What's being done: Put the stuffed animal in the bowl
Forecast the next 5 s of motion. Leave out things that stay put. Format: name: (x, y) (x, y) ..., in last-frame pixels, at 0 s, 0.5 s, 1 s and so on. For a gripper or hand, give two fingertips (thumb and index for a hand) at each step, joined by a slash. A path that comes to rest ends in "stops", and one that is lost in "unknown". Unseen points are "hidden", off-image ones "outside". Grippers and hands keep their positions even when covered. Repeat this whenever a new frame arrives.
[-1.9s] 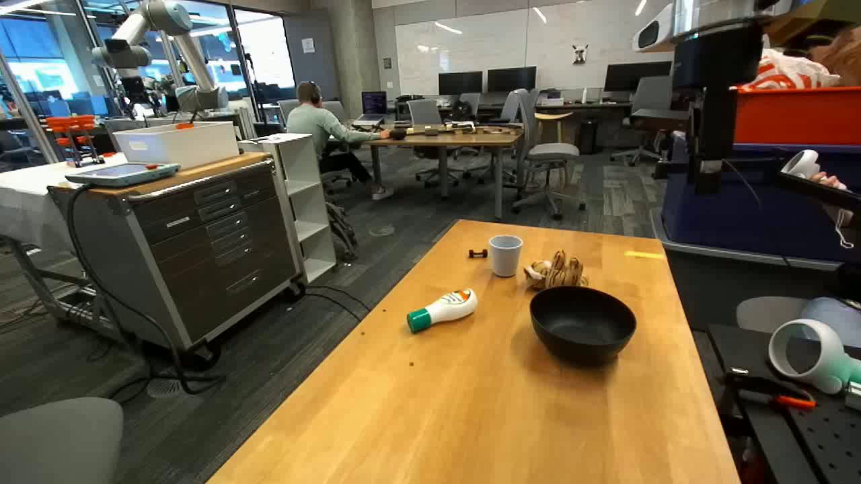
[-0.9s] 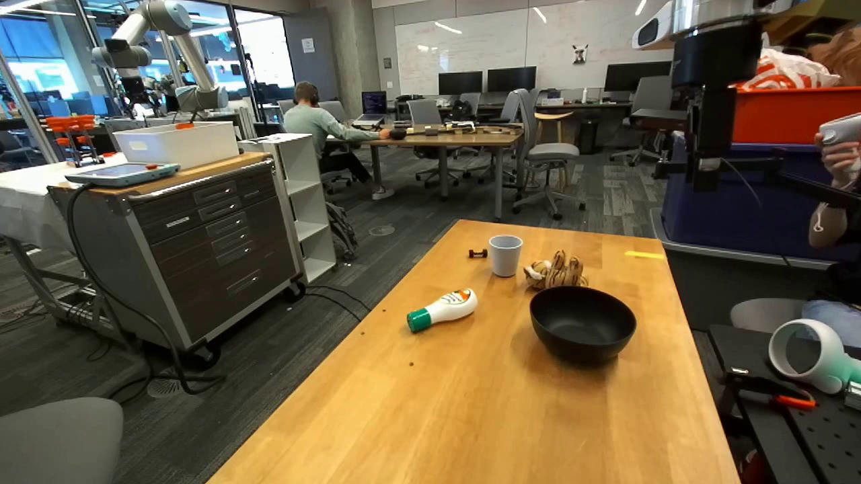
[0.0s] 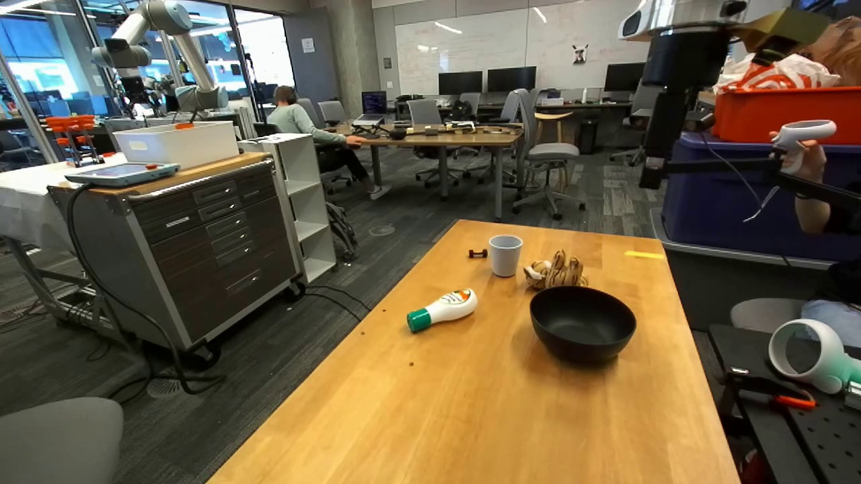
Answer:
stuffed tiger: (557, 274) (557, 274) (557, 274) (557, 274) (557, 274) (557, 274) (557, 275) (557, 276) (552, 267) (538, 239) (534, 223)
white VR controller: (799, 141) (771, 154) (753, 172) (745, 188) (741, 204) (739, 216) (737, 218) (745, 212) (769, 181) (797, 142) (814, 136)
operator's hand: (802, 142)/(772, 136) (771, 157)/(743, 152) (752, 173)/(733, 176) (746, 187)/(725, 184) (741, 203)/(718, 200) (739, 216)/(715, 210) (739, 219)/(717, 217) (745, 212)/(723, 210) (765, 182)/(746, 178) (795, 143)/(772, 138) (813, 137)/(785, 134)
gripper: (654, 177)/(649, 188) (612, 182)/(590, 197) (602, 196)/(576, 213) (594, 211)/(564, 225) (595, 225)/(563, 237) (594, 244)/(562, 256) (592, 255)/(561, 268) (584, 265)/(566, 273) (570, 259)/(567, 261) (555, 224)/(552, 225) (553, 200)/(550, 201)

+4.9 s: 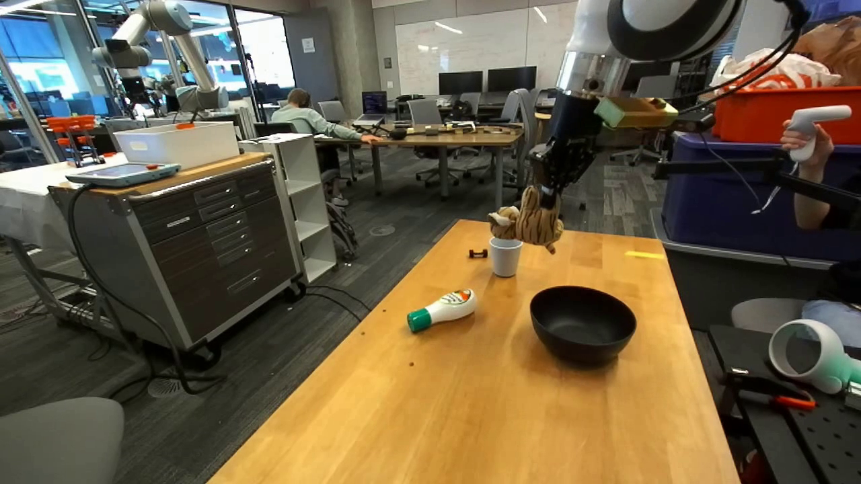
stuffed tiger: (529, 222) (548, 230) (577, 275) (575, 302) (552, 305) (547, 312) stops
black bowl: (583, 324) (583, 324) (583, 324) (583, 324) (560, 326) (554, 325) stops
white VR controller: (814, 126) (814, 161) (793, 202) (781, 217) (800, 225) hidden hidden hidden hidden (837, 138) (841, 145)
operator's hand: (811, 126)/(784, 124) (815, 165)/(785, 163) (797, 196)/(773, 191) (780, 218)/(755, 210) (798, 229)/(773, 218) outside outside outside outside (841, 142)/(810, 138) (844, 153)/(813, 151)
gripper: (551, 206)/(548, 207) (575, 211)/(572, 212) (605, 255)/(603, 256) (600, 285)/(598, 287) (577, 295)/(575, 296) (571, 296)/(562, 303) (570, 291)/(549, 310) (557, 296)/(533, 317) (600, 301)/(580, 325) (648, 223)/(633, 243) (672, 200)/(665, 222)

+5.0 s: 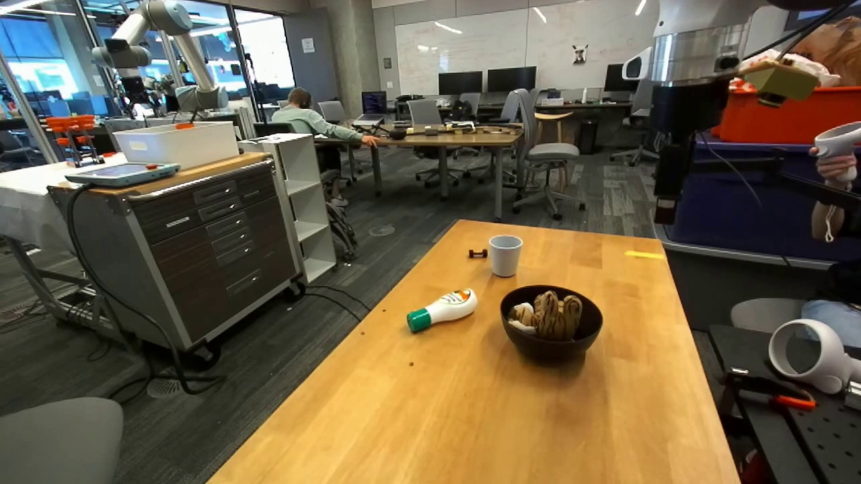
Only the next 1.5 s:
white VR controller: (841, 145) (822, 165) (832, 167) (841, 168)
operator's hand: (844, 153)/(813, 151) (836, 175)/(813, 177) (843, 178)/(814, 178) (848, 180)/(815, 177)

